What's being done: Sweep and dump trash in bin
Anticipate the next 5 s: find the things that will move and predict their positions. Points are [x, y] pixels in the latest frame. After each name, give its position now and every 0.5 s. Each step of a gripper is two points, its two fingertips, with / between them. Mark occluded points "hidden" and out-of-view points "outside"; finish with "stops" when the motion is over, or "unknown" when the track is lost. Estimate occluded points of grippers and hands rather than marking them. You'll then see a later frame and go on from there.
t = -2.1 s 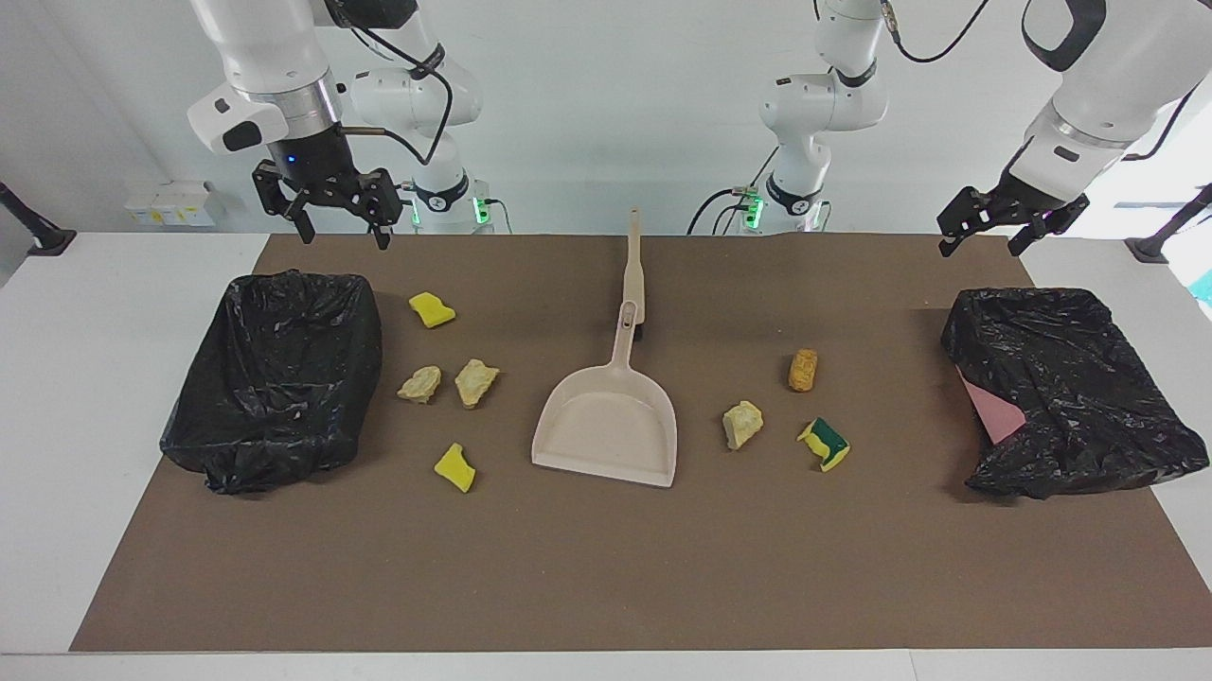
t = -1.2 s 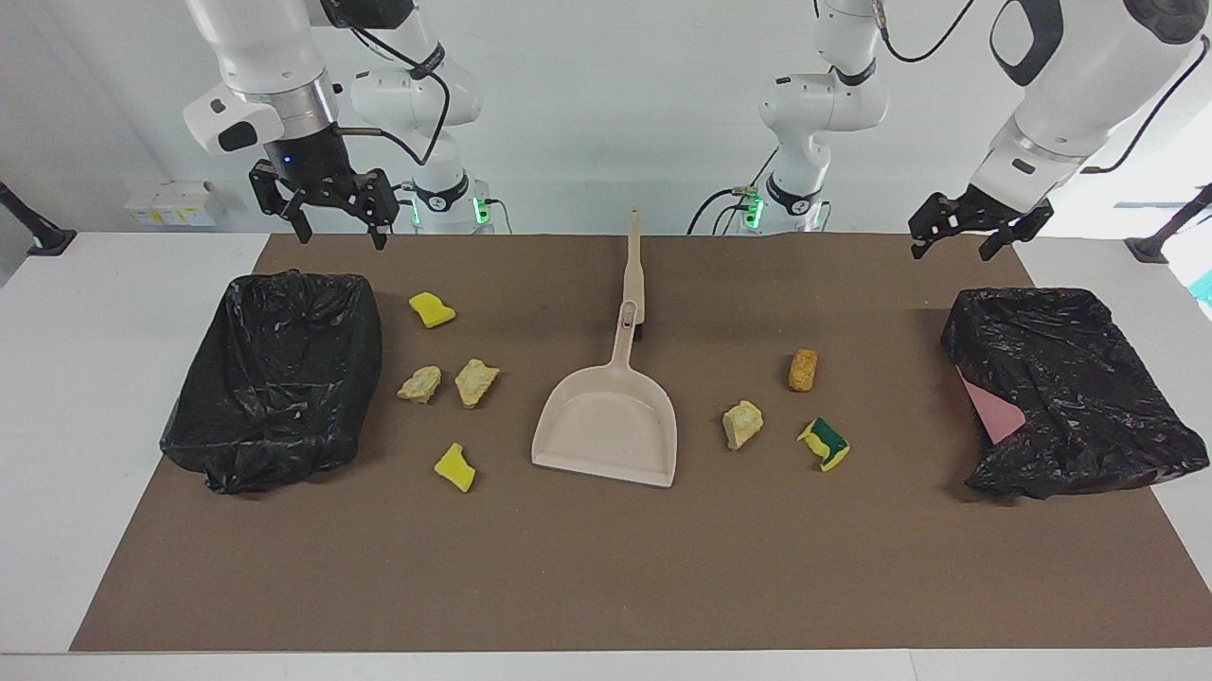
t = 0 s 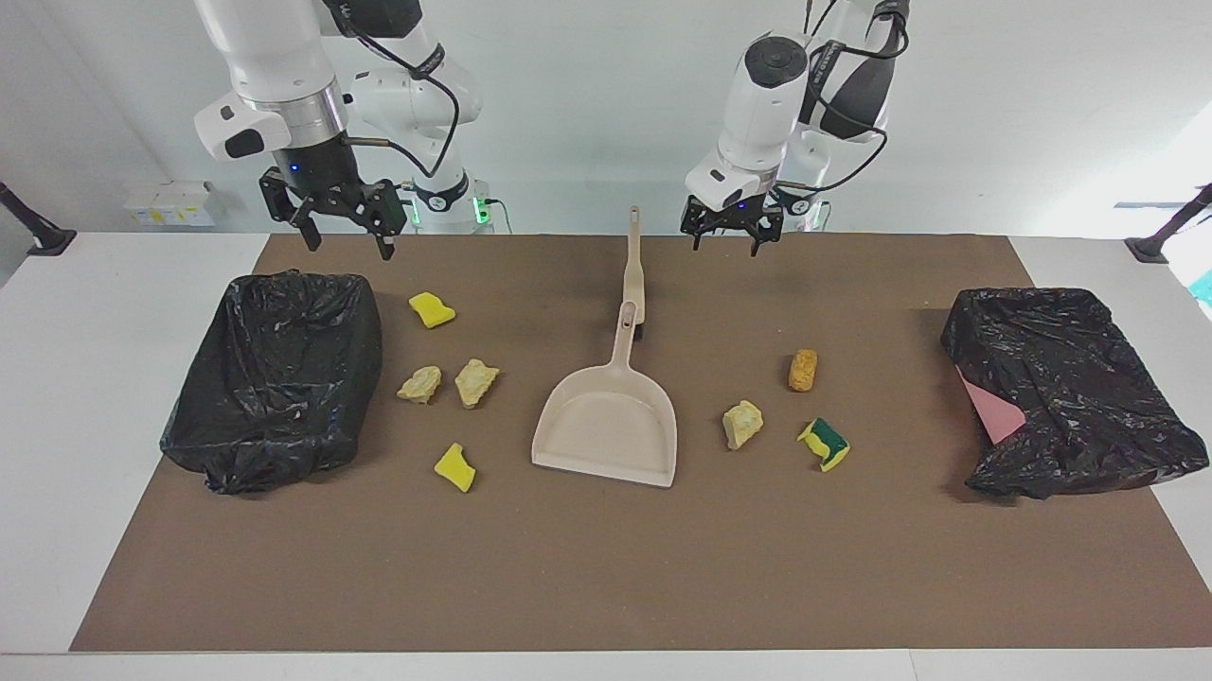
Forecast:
beige hand brush: [634, 280] [634, 280] [634, 280] [634, 280] [638, 280] [669, 283] [734, 292] [789, 322] [846, 365] [825, 406] [750, 390]
pale bread chunk: [742, 424] [742, 424] [742, 424] [742, 424] [742, 424] [742, 424] [742, 424] [742, 424] [742, 424] [741, 424] [697, 418]
green and yellow sponge piece: [824, 443] [824, 443] [824, 443] [824, 443] [824, 443] [824, 443] [824, 443] [824, 443] [823, 443] [800, 448] [721, 429]
robot's left gripper: [683, 249]/[734, 254] [630, 246]/[677, 252] [610, 246]/[653, 251] [619, 249]/[644, 252] [625, 250]/[637, 251] [661, 250]/[673, 250] [721, 256]/[733, 253] [790, 281]/[802, 277] [823, 331]/[836, 329] [817, 363]/[831, 365] [751, 348]/[764, 352]
robot's right gripper: [335, 253]/[401, 264] [450, 289]/[508, 305] [549, 313]/[600, 328] [596, 328]/[645, 340] [605, 341]/[640, 349] [609, 349]/[626, 351] [593, 361]/[611, 360] [546, 369]/[562, 360] [508, 392]/[516, 377] [513, 411]/[515, 395] [535, 399]/[534, 383]

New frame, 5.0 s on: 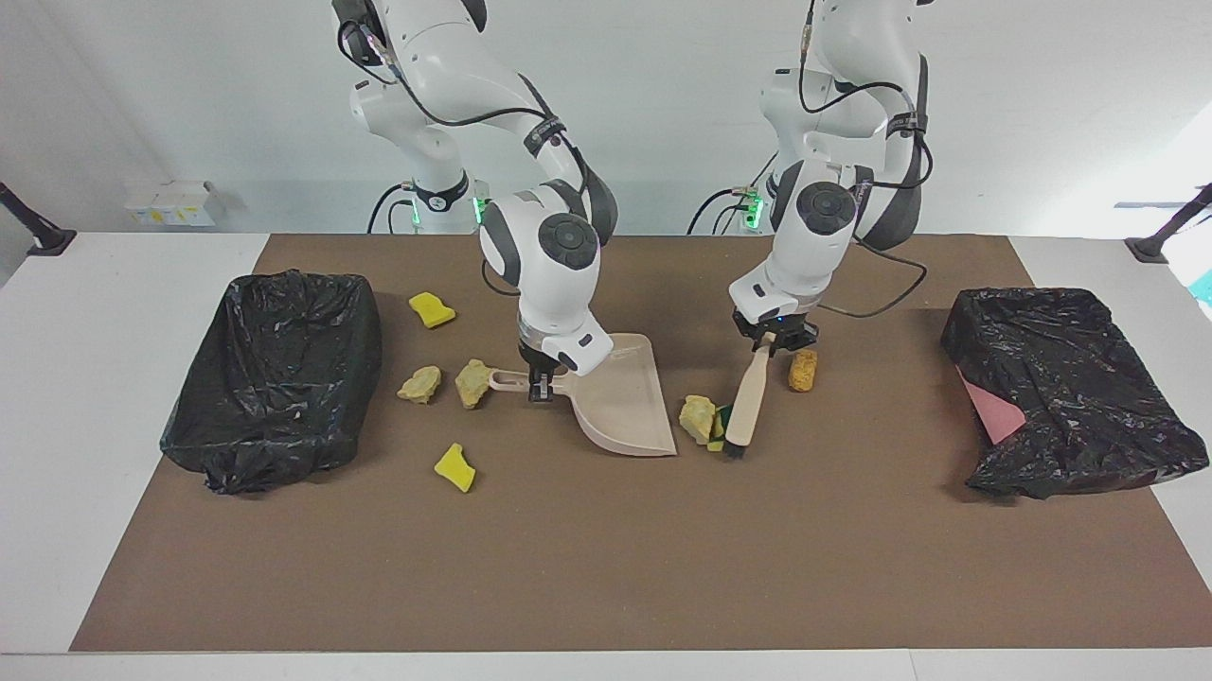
beige dustpan: [608, 392] [607, 391] [606, 389] [604, 388] [604, 388] [604, 388] [604, 388] [600, 392] [568, 397] [496, 387] [424, 372]
beige hand brush: [750, 390] [768, 381] [811, 366] [822, 358] [783, 367] [715, 370] [654, 349] [678, 344] [697, 324] [668, 296] [656, 290]
orange-brown bread piece: [803, 369] [803, 369] [802, 369] [796, 370] [759, 375] [690, 374] [601, 360] [588, 366] [559, 366] [491, 352] [423, 336]
pale bread chunk: [697, 418] [689, 415] [686, 414] [686, 414] [682, 414] [660, 411] [592, 398] [593, 404] [563, 409] [487, 398] [415, 383]
green and yellow sponge piece: [722, 429] [716, 426] [716, 424] [716, 424] [712, 423] [688, 415] [624, 393] [636, 399] [611, 403] [542, 392] [472, 376]
robot's left gripper: [752, 349]/[765, 353] [783, 327]/[797, 330] [828, 316]/[841, 317] [799, 321]/[812, 320] [749, 342]/[762, 342] [652, 317]/[664, 320] [617, 312]/[628, 313] [672, 309]/[684, 309] [672, 279]/[685, 277] [642, 258]/[654, 256] [627, 263]/[644, 262]
robot's right gripper: [535, 399]/[534, 383] [534, 399]/[533, 383] [533, 398]/[532, 382] [533, 397]/[532, 381] [532, 397]/[531, 380] [531, 396]/[531, 380] [531, 396]/[531, 380] [526, 400]/[527, 384] [500, 403]/[502, 387] [406, 380]/[412, 363] [278, 354]/[286, 337]

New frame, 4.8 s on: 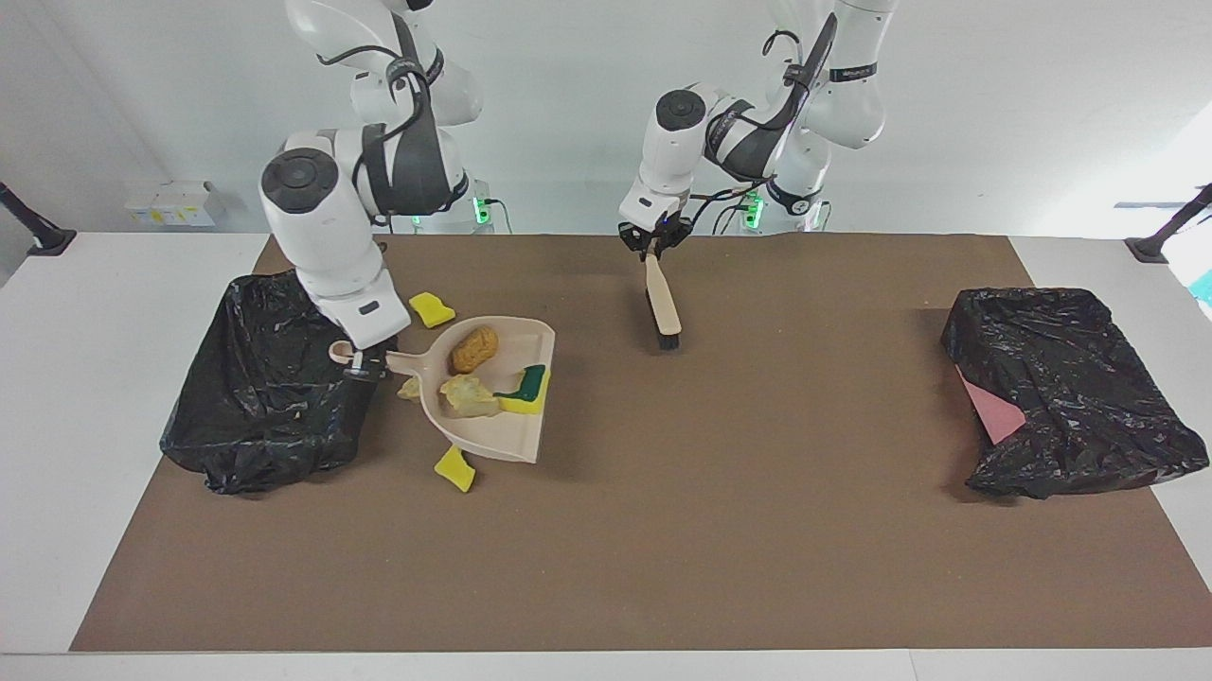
beige dustpan: [477, 384] [305, 345] [244, 346] [230, 339] [217, 331] [197, 314] [183, 298] [222, 307] [276, 328] [429, 391] [491, 415]
orange-brown bread piece: [473, 348] [311, 311] [248, 312] [275, 318] [298, 327] [295, 331] [292, 333] [292, 333] hidden [292, 333] [292, 333]
pale bread chunk: [468, 395] [297, 356] [234, 356] [262, 357] [291, 364] [286, 369] [271, 376] [271, 376] hidden [271, 376] [271, 376]
green and yellow sponge piece: [525, 390] [356, 345] [293, 350] [309, 349] [326, 349] stops
robot's left gripper: [631, 262]/[642, 261] [621, 271]/[661, 267] [689, 319]/[735, 315] [783, 351]/[835, 356] [872, 349]/[927, 356] [920, 315]/[981, 322] [937, 286]/[1001, 288] [942, 270]/[1005, 270] [940, 251]/[1003, 251] stops
robot's right gripper: [321, 363]/[329, 345] [206, 336]/[216, 319] [138, 327]/[148, 310] [110, 314]/[117, 297] [121, 304]/[127, 286] [91, 272]/[96, 254] [81, 262]/[86, 243] [140, 276]/[144, 258] [262, 302]/[274, 288] [372, 335]/[389, 323] [461, 347]/[482, 341]

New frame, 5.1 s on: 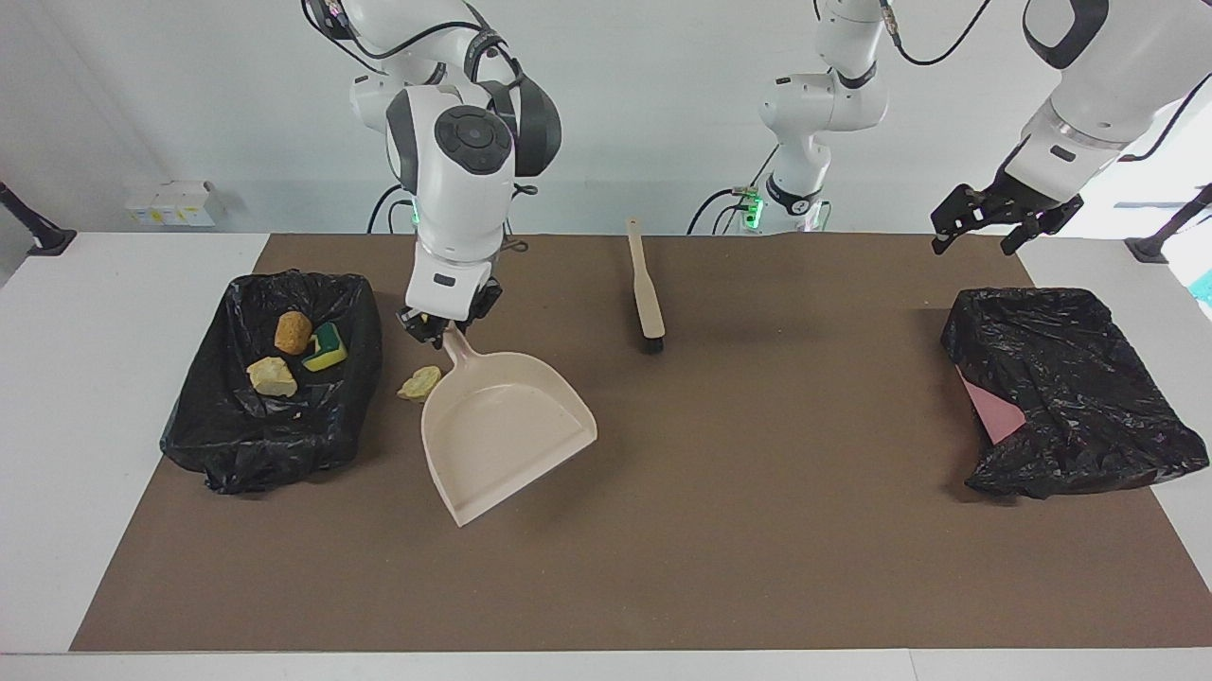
beige dustpan: [500, 418] [607, 446] [652, 452] [655, 459] stops
robot's left gripper: [940, 248]/[1004, 248] [937, 249]/[1001, 248] [937, 248]/[1001, 248] [932, 255]/[995, 255] [912, 283]/[975, 284] [849, 334]/[909, 340] [767, 373]/[823, 381] [674, 365]/[727, 370] [638, 371]/[688, 373] [641, 380]/[668, 381] [646, 384]/[663, 384]
robot's right gripper: [488, 353]/[509, 350] [596, 364]/[616, 364] [645, 381]/[663, 382] [646, 386]/[664, 387] [641, 382]/[674, 383] [640, 322]/[687, 319] [622, 248]/[663, 243] [622, 244]/[657, 236] [626, 262]/[657, 255] [638, 259]/[650, 257] [634, 249]/[646, 247]

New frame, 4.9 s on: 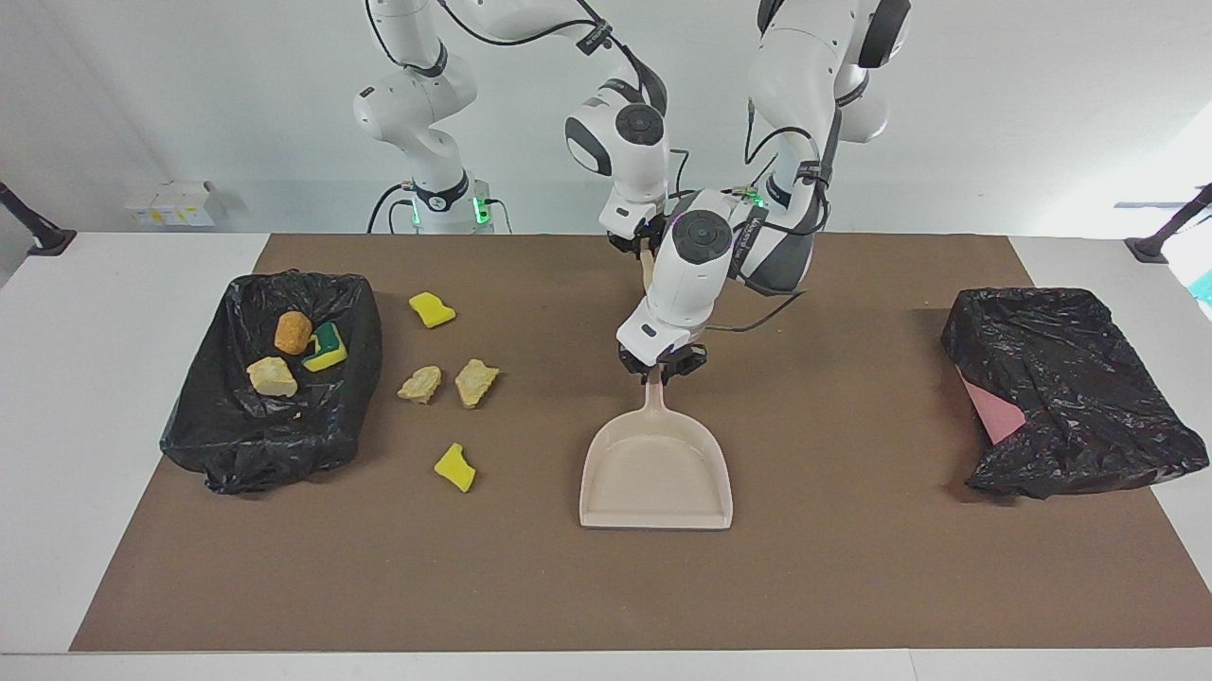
beige dustpan: [655, 460] [668, 467] [707, 474] [702, 380] [663, 359] [626, 352] [603, 342] stops
beige hand brush: [646, 289] [640, 278] [536, 272] [441, 271] [427, 260] [413, 253] [427, 276] [441, 302] [434, 304] [423, 274] [420, 267]
robot's left gripper: [644, 382]/[661, 383] [682, 396]/[700, 396] [743, 366]/[761, 374] [770, 316]/[783, 329] [725, 313]/[733, 326] [679, 312]/[684, 325] [665, 307]/[670, 320] stops
robot's right gripper: [638, 254]/[650, 252] [573, 230]/[586, 230] [484, 233]/[497, 237] [451, 221]/[463, 226] [438, 207]/[451, 212] [429, 207]/[441, 213] [445, 235]/[457, 240] [464, 273]/[476, 277] [439, 248]/[452, 254] [445, 224]/[456, 230] [446, 225]/[457, 231]

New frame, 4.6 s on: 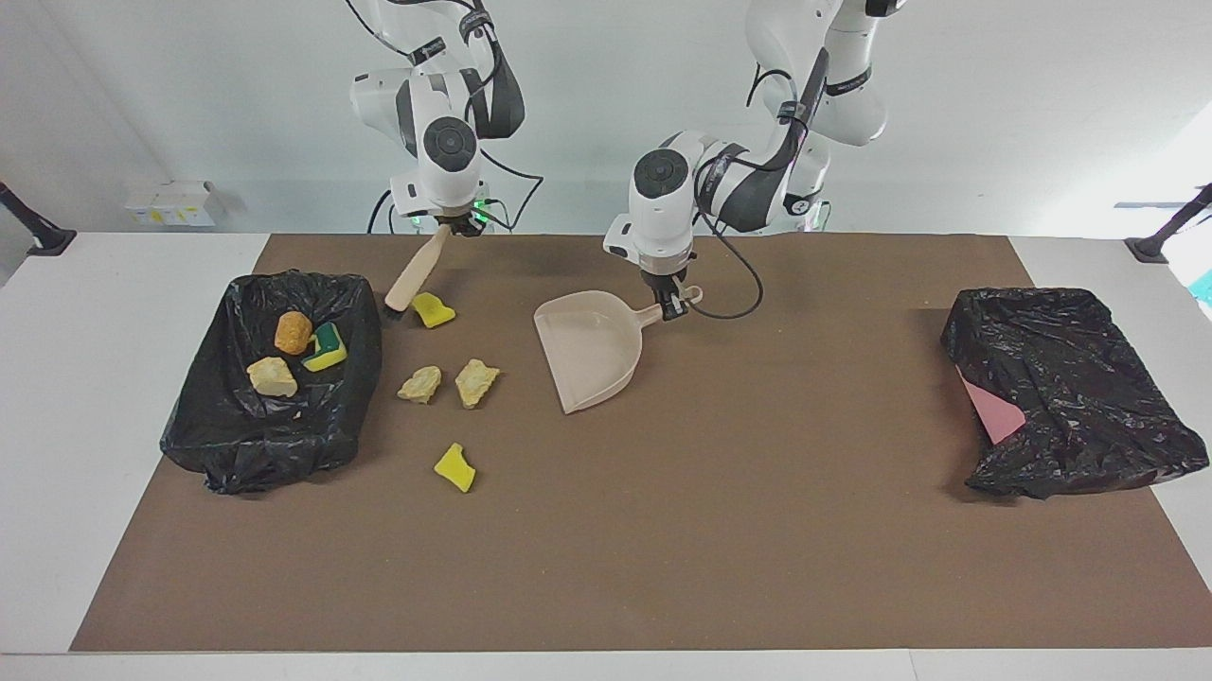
beige hand brush: [420, 267] [419, 267] [424, 277] [445, 317] [468, 357] [506, 351] [511, 338] [467, 340] [405, 343] [401, 345] [486, 343]
yellow sponge piece: [432, 308] [432, 308] [438, 315] [465, 344] [496, 373] [536, 369] [571, 360] [586, 356] stops
pale bread chunk: [420, 384] [420, 384] [420, 384] [422, 385] [431, 391] [425, 387] [414, 381] [418, 384] [419, 384] [432, 381] [513, 362]
pale bread chunk with orange crust: [475, 382] [475, 382] [475, 382] [479, 386] [495, 402] [524, 412] [543, 412] stops
robot's right gripper: [448, 222]/[459, 229] [446, 227]/[457, 234] [458, 242]/[468, 248] [475, 282]/[486, 288] [487, 319]/[500, 322] [517, 303]/[530, 303] [533, 267]/[546, 265] [468, 285]/[482, 285] [403, 296]/[417, 298] [400, 308]/[414, 310] [483, 300]/[496, 298]

